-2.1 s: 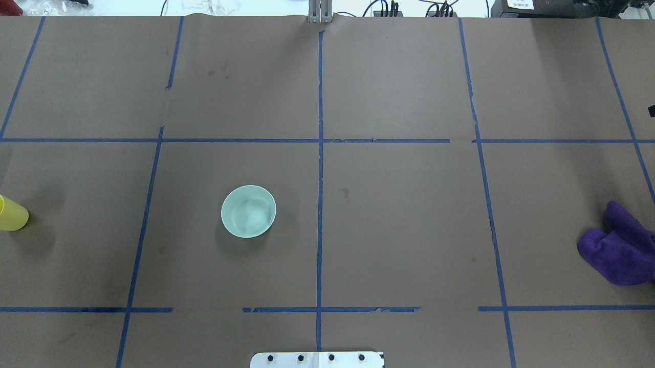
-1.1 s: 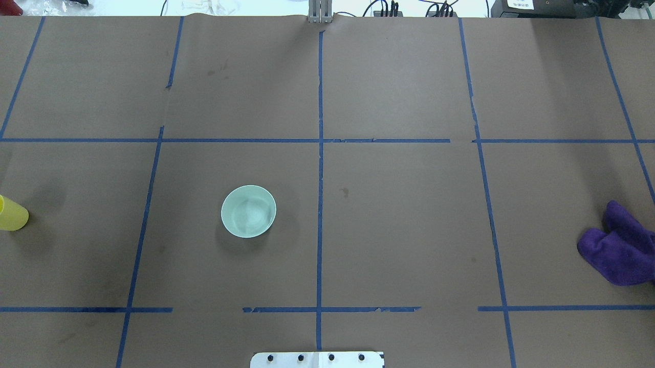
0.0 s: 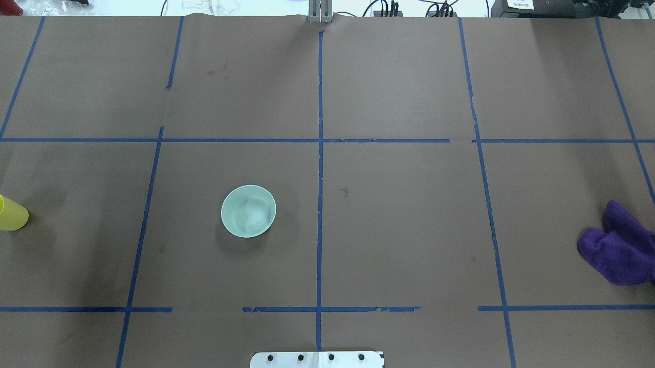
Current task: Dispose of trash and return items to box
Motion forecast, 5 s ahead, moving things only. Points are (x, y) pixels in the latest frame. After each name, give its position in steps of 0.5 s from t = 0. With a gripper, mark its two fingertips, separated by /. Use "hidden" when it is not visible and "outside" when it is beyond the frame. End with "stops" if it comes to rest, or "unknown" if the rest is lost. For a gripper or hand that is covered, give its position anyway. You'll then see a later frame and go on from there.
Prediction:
yellow cup: (10, 214) (10, 214) (10, 214) (10, 214) (10, 214) (13, 197) (14, 185) hidden hidden hidden hidden
right gripper: outside outside outside outside outside outside outside (612, 132)/(634, 134) (580, 143)/(613, 145) (582, 147)/(615, 150) (584, 156)/(619, 158)

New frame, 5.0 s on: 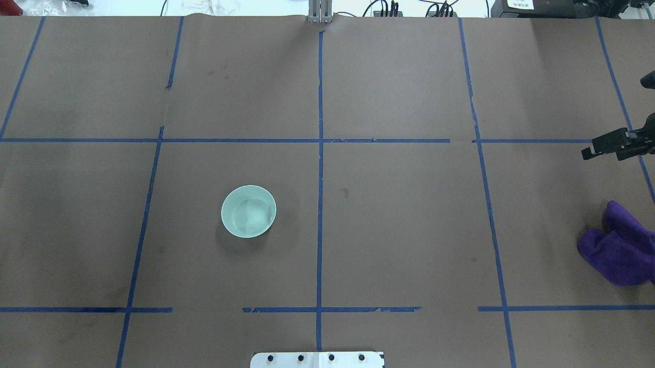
pale green bowl: (249, 212) (249, 212) (249, 212) (249, 212) (249, 212) (249, 212) (249, 212) (249, 212) (250, 209) (238, 191) (138, 129)
purple cloth: (620, 246) (620, 246) (620, 246) (620, 246) (620, 246) (622, 243) (630, 218) (641, 181) hidden hidden hidden
left gripper: outside outside outside (52, 83)/(13, 87) (122, 105)/(83, 111) (183, 157)/(145, 163) (224, 200)/(186, 205) (236, 217)/(206, 221) (236, 223)/(220, 225) (233, 206)/(227, 206) outside
right gripper: (584, 156)/(619, 158) (600, 185)/(637, 187) (620, 215)/(653, 218) (631, 237)/(654, 240) (621, 246)/(654, 249) (633, 243)/(652, 244) (644, 227)/(652, 228) outside outside outside outside

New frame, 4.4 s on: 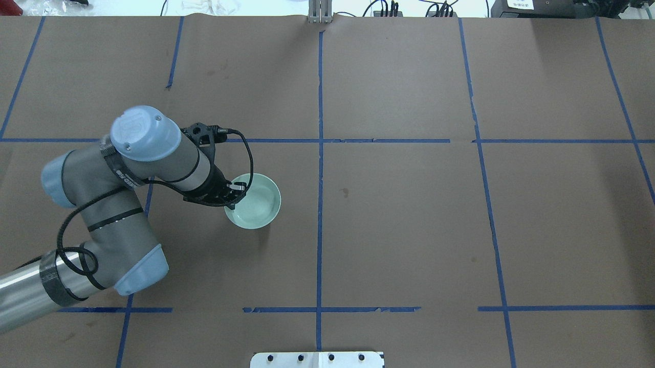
pale green bowl: (253, 200) (152, 138) (51, 75) (0, 70) hidden hidden hidden hidden hidden hidden hidden

